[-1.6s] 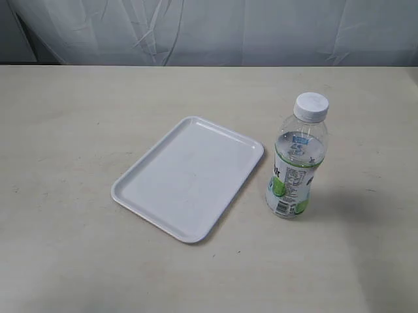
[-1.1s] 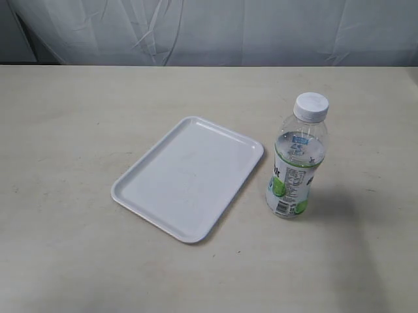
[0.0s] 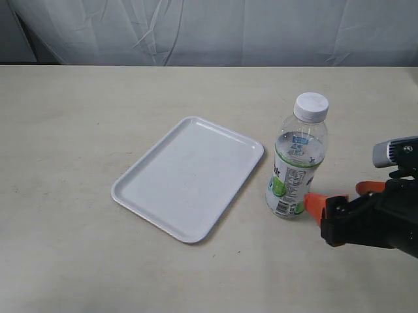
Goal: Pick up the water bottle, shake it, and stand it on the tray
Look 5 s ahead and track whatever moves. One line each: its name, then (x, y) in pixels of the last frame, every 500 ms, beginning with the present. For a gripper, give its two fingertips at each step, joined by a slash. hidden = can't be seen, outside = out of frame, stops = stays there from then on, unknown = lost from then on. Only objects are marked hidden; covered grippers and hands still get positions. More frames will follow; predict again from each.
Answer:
clear water bottle with white cap: (297, 158) (297, 158) (298, 157) (289, 148) (266, 125) (284, 89) (307, 73) (296, 42) (282, 24) (283, 13) (287, 13)
robot's right gripper: (308, 203)/(361, 190) (288, 185)/(347, 160) (270, 180)/(324, 155) (267, 165)/(300, 152) (237, 135)/(273, 118) (251, 77)/(294, 69) (263, 91)/(304, 82) (247, 81)/(290, 67) (239, 81)/(283, 67) (242, 82)/(286, 68) (245, 89)/(289, 77)

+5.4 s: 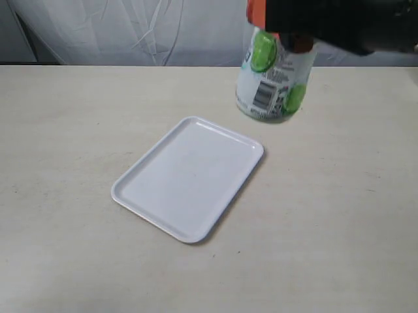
clear water bottle with white cap: (287, 14) (327, 70) (297, 55) (297, 46) (251, 59) (221, 65) (219, 74) (197, 122) (193, 121) (197, 120) (198, 121)
robot's right gripper: (247, 18)/(297, 9) (286, 81)/(330, 76) (262, 63)/(308, 50) (241, 64)/(286, 47) (226, 11)/outside (182, 37)/(228, 19) (192, 83)/(229, 68) (179, 131)/(209, 113) (174, 132)/(202, 113) (176, 140)/(208, 121) (182, 145)/(214, 127)

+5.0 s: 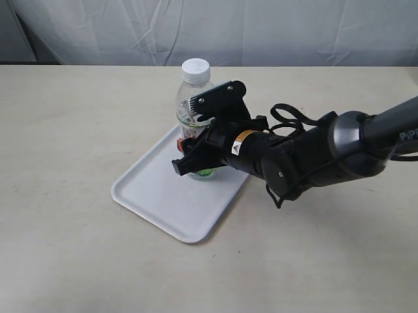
robot's right gripper: (182, 145)/(214, 127) (186, 158)/(218, 140) (202, 184)/(226, 167) (235, 188)/(235, 188) (411, 155)/(411, 155) outside outside outside outside stops

